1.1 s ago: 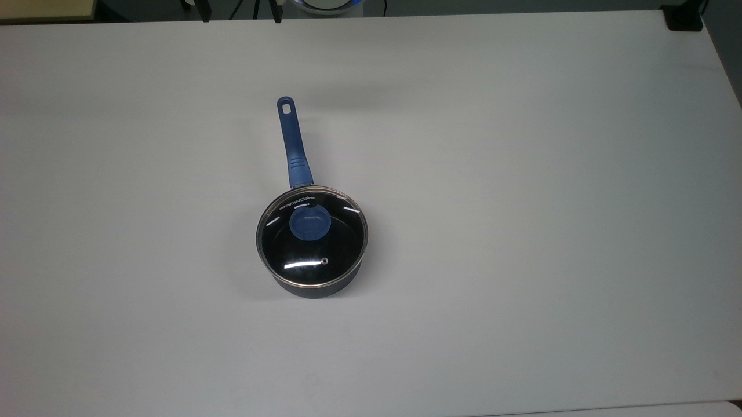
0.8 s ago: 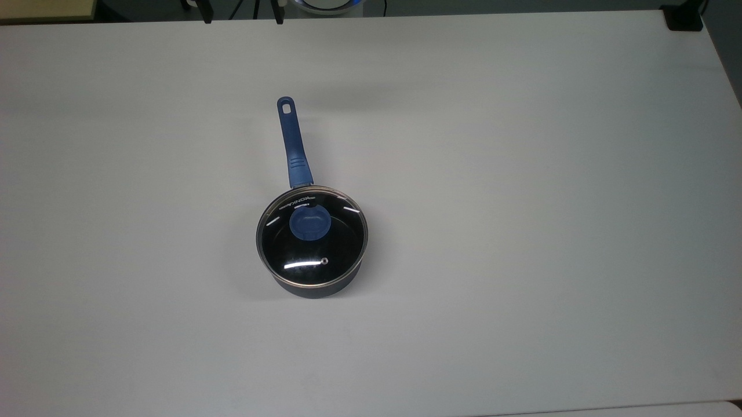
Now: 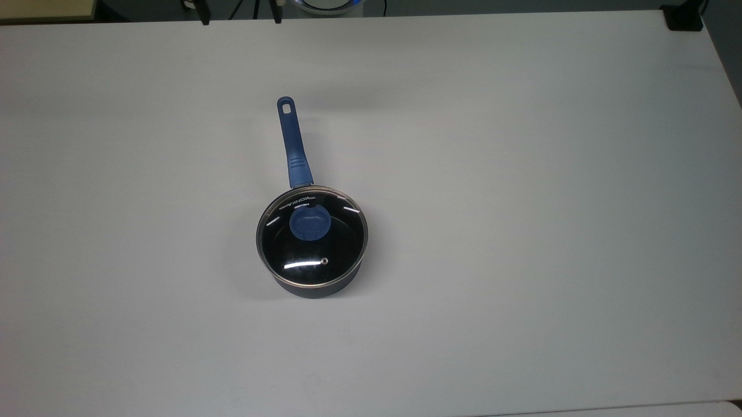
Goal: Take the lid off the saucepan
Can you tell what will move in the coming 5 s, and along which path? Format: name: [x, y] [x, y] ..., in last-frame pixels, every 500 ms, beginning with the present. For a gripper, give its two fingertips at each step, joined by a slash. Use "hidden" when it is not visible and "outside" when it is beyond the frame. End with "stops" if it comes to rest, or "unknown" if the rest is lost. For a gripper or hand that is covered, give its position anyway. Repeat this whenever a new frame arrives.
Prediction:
glass lid with blue knob: [312, 235] [312, 235] [312, 235] [312, 235] [312, 235] [312, 235] [250, 179] [190, 114] [209, 124] [221, 139] [221, 139]
black two-finger gripper: [205, 24]/[278, 22] [206, 92]/[276, 86] [257, 188]/[323, 194] [279, 222]/[342, 230] [285, 225]/[343, 234] [287, 223]/[334, 230] [222, 168]/[271, 173] [161, 111]/[208, 110] [183, 121]/[225, 118] [189, 126]/[236, 126] [156, 103]/[215, 105]

